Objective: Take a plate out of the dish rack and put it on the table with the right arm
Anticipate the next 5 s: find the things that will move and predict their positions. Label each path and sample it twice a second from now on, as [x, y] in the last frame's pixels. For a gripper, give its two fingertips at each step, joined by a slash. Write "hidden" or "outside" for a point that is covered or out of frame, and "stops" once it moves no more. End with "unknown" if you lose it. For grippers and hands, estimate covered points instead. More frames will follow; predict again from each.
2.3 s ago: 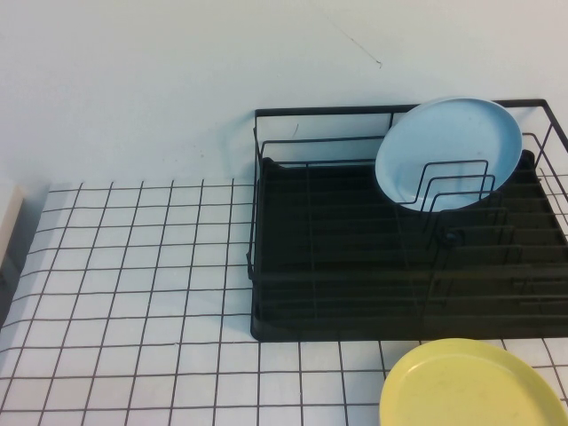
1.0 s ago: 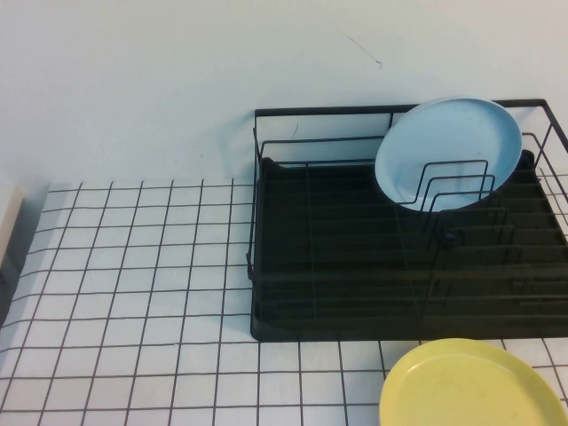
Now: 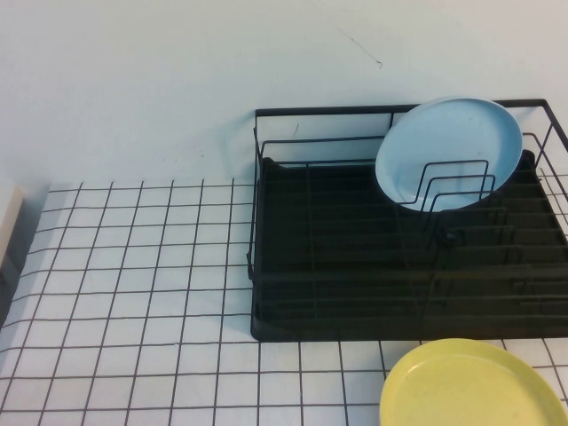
light blue plate: [448, 154] [448, 154] [448, 154] [448, 154] [447, 154] [448, 168] [481, 246] [513, 323] [501, 350] [489, 377] [477, 405]
black gripper: outside outside outside [540, 166]/[550, 168] [474, 132]/[490, 133] [465, 129]/[471, 133] [514, 199]/[518, 204] [563, 268]/[565, 275] outside outside outside

